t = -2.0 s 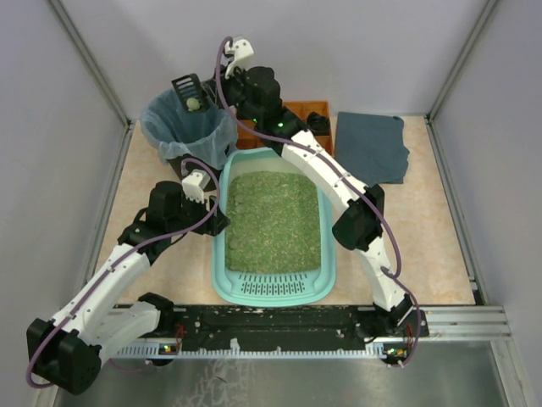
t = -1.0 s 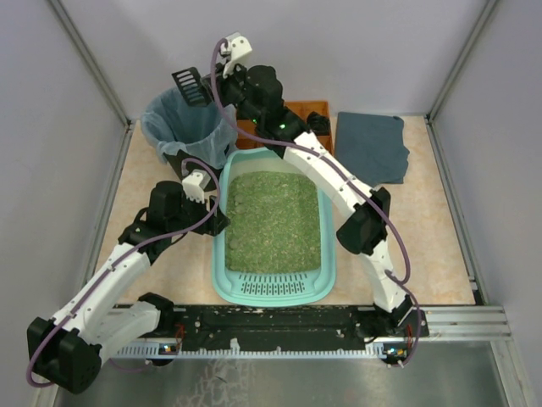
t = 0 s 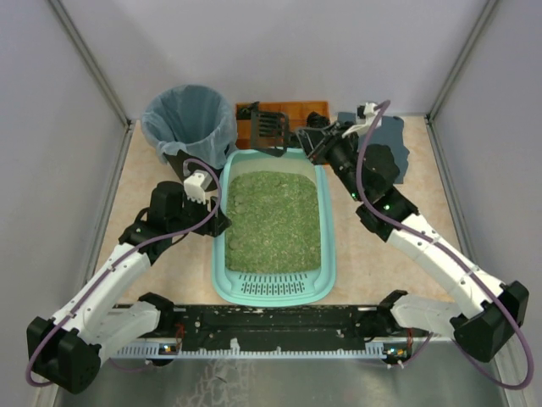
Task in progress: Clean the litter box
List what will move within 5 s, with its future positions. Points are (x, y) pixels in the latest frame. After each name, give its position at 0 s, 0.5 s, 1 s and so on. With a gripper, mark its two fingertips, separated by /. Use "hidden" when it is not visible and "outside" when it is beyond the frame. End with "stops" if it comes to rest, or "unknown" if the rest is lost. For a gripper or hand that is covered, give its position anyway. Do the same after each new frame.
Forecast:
black slotted litter scoop: (275, 134) (290, 188) (277, 223) (268, 239) (253, 243) (248, 243) (248, 243) (252, 234) (259, 227) (274, 218) (286, 212)
robot's right gripper: (297, 127)/(300, 127) (306, 177)/(309, 178) (288, 207)/(291, 207) (276, 222)/(279, 222) (264, 230)/(267, 231) (259, 229)/(262, 231) (263, 231)/(265, 232) (271, 222)/(272, 224) (277, 217)/(279, 218) (292, 211)/(294, 213) (315, 207)/(316, 208)

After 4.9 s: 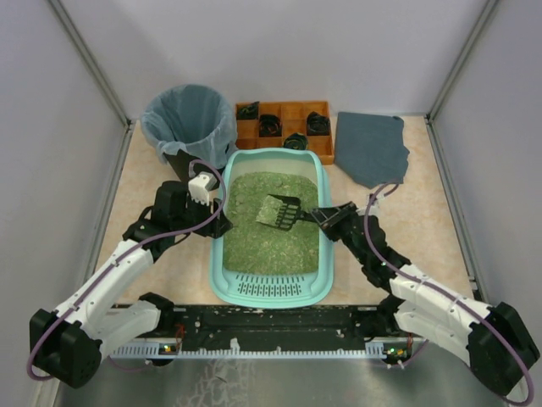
black slotted litter scoop: (286, 213) (288, 206) (275, 205) (264, 215) (256, 220) (249, 224) (250, 230) (257, 227) (276, 218) (289, 210) (287, 209)
green litter clump: hidden hidden hidden hidden hidden hidden hidden hidden (261, 213) (275, 204) (274, 204)
robot's right gripper: (311, 208)/(312, 210) (316, 202)/(316, 204) (297, 194)/(299, 196) (278, 199)/(280, 200) (267, 206)/(270, 207) (257, 207)/(260, 208) (263, 216)/(266, 217) (274, 211)/(276, 212) (295, 202)/(297, 204) (315, 205)/(316, 207) (314, 203)/(314, 204)

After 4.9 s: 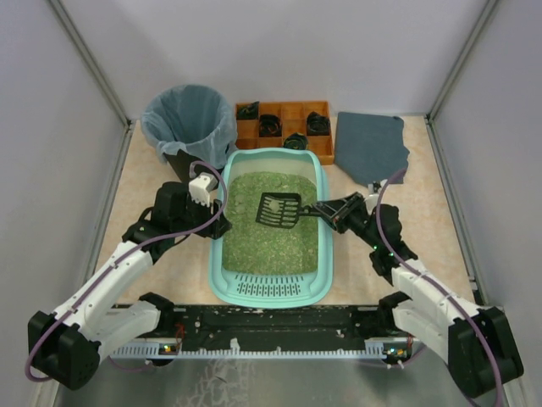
black slotted litter scoop: (287, 210) (288, 200) (277, 199) (276, 201) (272, 174) (262, 134) (245, 105) (227, 97) (220, 93) (217, 98) (211, 97)
green litter clump: (274, 205) (274, 197) (257, 203) (261, 207) (257, 180) (247, 141) (232, 113) (215, 107) (212, 106) (212, 113) hidden
robot's right gripper: (314, 202)/(315, 204) (314, 195)/(314, 197) (304, 191)/(305, 193) (301, 190)/(301, 192) (301, 172)/(302, 174) (287, 128)/(288, 130) (275, 95)/(276, 97) (248, 88)/(250, 89) (236, 82)/(239, 84) (226, 88)/(229, 88) (205, 87)/(208, 86)

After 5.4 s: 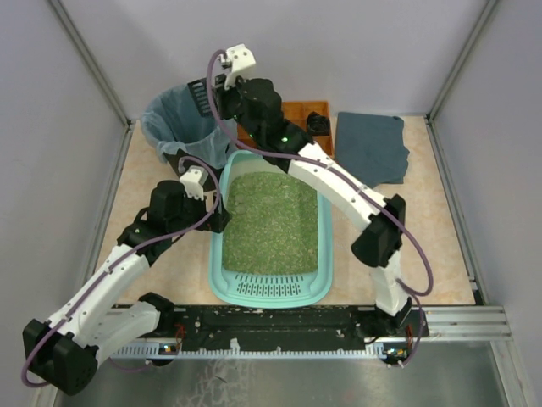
black slotted litter scoop: (207, 96) (255, 102) (278, 170) (276, 203) (274, 201) (263, 205) (252, 210) (253, 217) (255, 222) (261, 220) (270, 212)
green litter clump: hidden hidden hidden hidden hidden hidden hidden hidden (241, 222) (246, 219) (254, 211)
robot's right gripper: (210, 89)/(213, 88) (278, 91)/(282, 90) (297, 171)/(300, 171) (288, 191)/(291, 192) (281, 185)/(284, 186) (269, 189)/(272, 190) (259, 196)/(262, 196) (261, 199)/(263, 200) (268, 209)/(270, 210) (275, 206)/(277, 207) (279, 195)/(281, 197)

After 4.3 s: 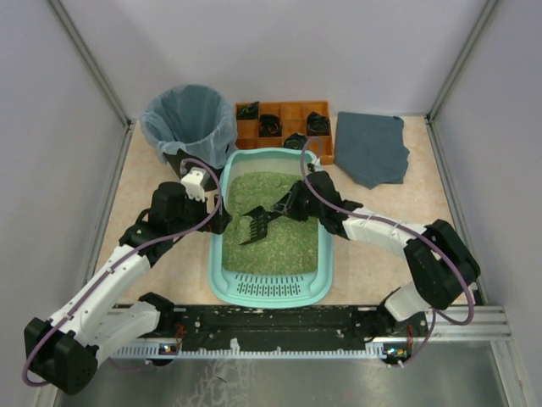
black slotted litter scoop: (257, 223) (267, 215) (276, 207) (287, 209) (287, 206) (288, 205) (286, 204) (288, 204) (285, 207) (282, 209) (281, 205)
green litter clump: (244, 222) (251, 214) (259, 206) (275, 204) (274, 201) (274, 199) (273, 199) (278, 195) (276, 199) (273, 202) (272, 197)
robot's right gripper: (273, 207)/(275, 208) (276, 200)/(278, 202) (294, 195)/(295, 196) (313, 201)/(314, 203) (317, 194)/(318, 195) (314, 195)/(315, 197) (312, 196)/(313, 198) (316, 196)/(316, 198) (310, 197)/(310, 198) (310, 198)/(311, 200) (305, 195)/(305, 196)

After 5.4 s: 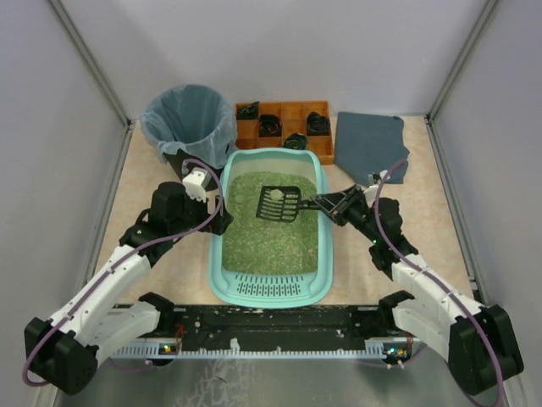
black slotted litter scoop: (286, 204) (284, 193) (283, 182) (278, 166) (257, 129) (231, 106) (211, 100) (204, 99) (207, 100) (225, 111) (257, 125)
green litter clump: (276, 194) (274, 183) (272, 172) (267, 156) (245, 121) (220, 98) (200, 98) (191, 115) hidden hidden hidden
robot's right gripper: (312, 196)/(313, 197) (312, 191)/(313, 192) (310, 187)/(311, 188) (306, 161)/(307, 163) (283, 123)/(284, 125) (255, 99)/(256, 101) (231, 90)/(233, 91) (215, 90)/(218, 90) (216, 91)/(219, 90) (237, 98)/(239, 97) (291, 136)/(294, 136)

